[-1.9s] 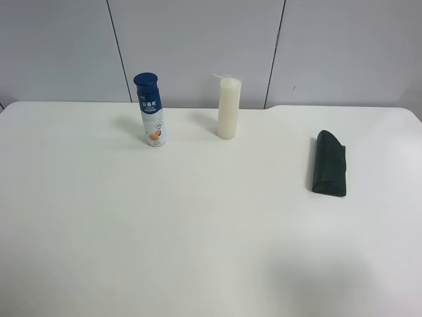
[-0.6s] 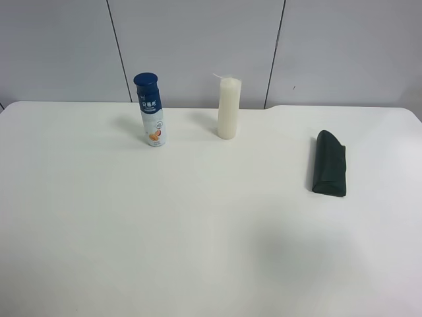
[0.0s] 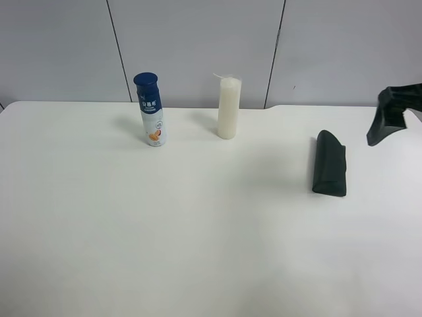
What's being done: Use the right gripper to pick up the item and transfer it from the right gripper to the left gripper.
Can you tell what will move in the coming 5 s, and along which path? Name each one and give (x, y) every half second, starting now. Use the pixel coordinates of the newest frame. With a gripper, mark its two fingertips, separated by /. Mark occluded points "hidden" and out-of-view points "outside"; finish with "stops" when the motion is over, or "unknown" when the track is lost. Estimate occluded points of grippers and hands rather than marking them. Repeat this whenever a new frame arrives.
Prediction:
black leather glasses case: (330, 164) (330, 164) (330, 164) (330, 164) (330, 164) (330, 163) (336, 148) (333, 123) (293, 122) (240, 139) (194, 165)
right gripper: (370, 145)/(421, 153) (322, 153)/(380, 164) (312, 173)/(364, 180) (307, 179)/(356, 185) (308, 182)/(350, 187) (314, 182)/(347, 186) (323, 169)/(355, 171) (325, 149)/(359, 146) (294, 154)/(324, 144) (259, 175)/(282, 161) (229, 205)/(244, 185)

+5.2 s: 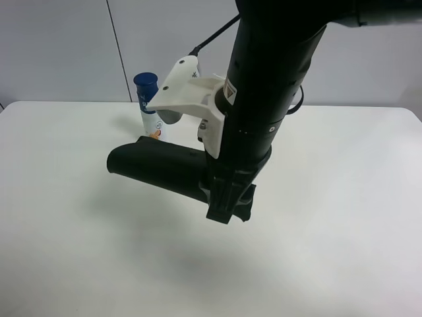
black leather glasses case: (180, 174) (161, 182) (147, 175) (124, 172) (98, 165) (91, 166) (83, 166) (80, 167) (81, 170) (82, 172) (80, 174)
left gripper: outside outside (59, 154)/(28, 197) (81, 119)/(62, 184) (81, 102)/(73, 179) (79, 113)/(67, 173) (77, 124)/(62, 167) (76, 133)/(59, 165) (75, 139)/(58, 169) (74, 144)/(56, 172) (73, 147)/(55, 174)
right gripper: (219, 215)/(232, 194) (215, 229)/(225, 205) (212, 227)/(222, 203) (197, 227)/(209, 202) (174, 224)/(192, 199) (165, 229)/(198, 211) (156, 234)/(203, 222) (150, 236)/(206, 228) outside outside outside

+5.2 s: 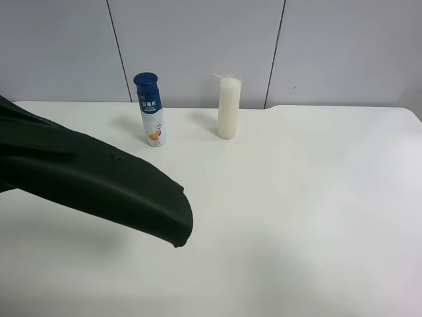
black leather glasses case: (79, 175) (75, 181) (77, 172) (100, 157) (123, 145) (114, 155) (109, 163) (110, 168) (113, 173) (117, 180) (117, 180)
left gripper: (73, 147)/(55, 175) (75, 152)/(55, 180) (76, 145)/(57, 173) (96, 130)/(80, 154) (115, 118)/(103, 137) (108, 133)/(98, 149) (102, 143)/(92, 158) (101, 135)/(82, 151) (93, 121)/(64, 135) (59, 89)/(17, 97) outside

